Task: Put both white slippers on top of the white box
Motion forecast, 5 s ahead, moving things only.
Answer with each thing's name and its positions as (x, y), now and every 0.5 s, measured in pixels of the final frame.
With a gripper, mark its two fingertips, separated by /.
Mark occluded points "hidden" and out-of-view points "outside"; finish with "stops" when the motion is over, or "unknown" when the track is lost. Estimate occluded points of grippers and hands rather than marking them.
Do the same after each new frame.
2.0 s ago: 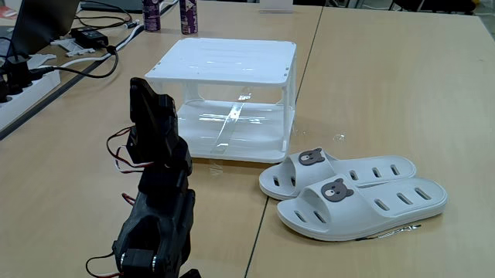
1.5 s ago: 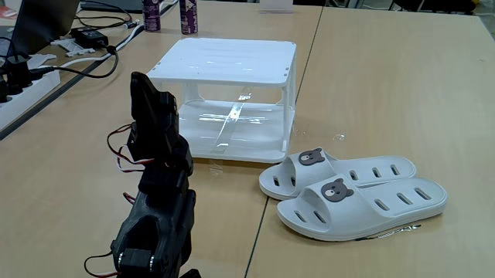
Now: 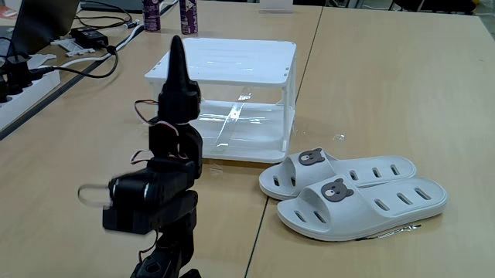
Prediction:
white bear slipper: (337, 175) (337, 175) (337, 175) (337, 175) (345, 175) (355, 171) (354, 109) (289, 24) (193, 13) (190, 19) (188, 29)
white bear slipper: (361, 208) (361, 208) (361, 208) (361, 208) (366, 209) (372, 210) stops
gripper: (178, 36)/(178, 36) (218, 111)/(218, 111) (237, 152)/(235, 160) (279, 147)/(277, 157) (327, 147)/(323, 160) (347, 149)/(347, 150) (354, 93)/(354, 94) outside outside (179, 8)/(179, 9) (188, 11)/(188, 11)

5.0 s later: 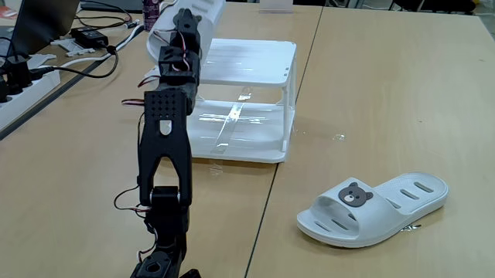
white bear slipper: (188, 29) (186, 41) (184, 50) stops
gripper: (188, 11)/(188, 11) (189, 18)/(188, 23) (190, 30)/(189, 39) (190, 30)/(187, 46) outside/(189, 13) (296, 132)/(296, 133) (317, 187)/(317, 187) (337, 192)/(337, 193) (342, 195)/(336, 204) (368, 184)/(361, 198) (381, 187)/(380, 187)

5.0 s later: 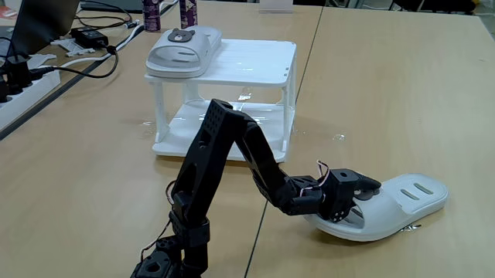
white bear slipper: (375, 207) (374, 152) (347, 75) (270, 38) (250, 41) (247, 47) (245, 52) (245, 50) (244, 55) stops
gripper: (381, 187)/(380, 187) (383, 129)/(383, 130) (361, 33)/(361, 33) (250, 2)/(250, 2) (242, 12)/(242, 12) (238, 12)/(238, 13) (239, 25)/(239, 25) (239, 18)/(238, 28) (238, 30)/(236, 40) (232, 34)/(230, 45) outside

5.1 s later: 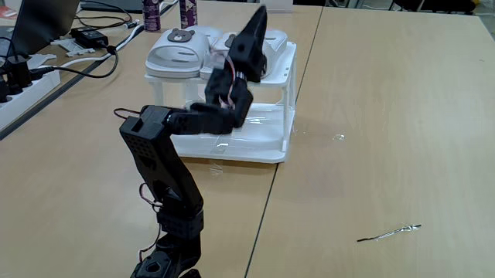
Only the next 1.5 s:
gripper: (267, 6)/(267, 6) (232, 50)/(232, 50) (139, 68)/(139, 68) (132, 84)/(132, 84)

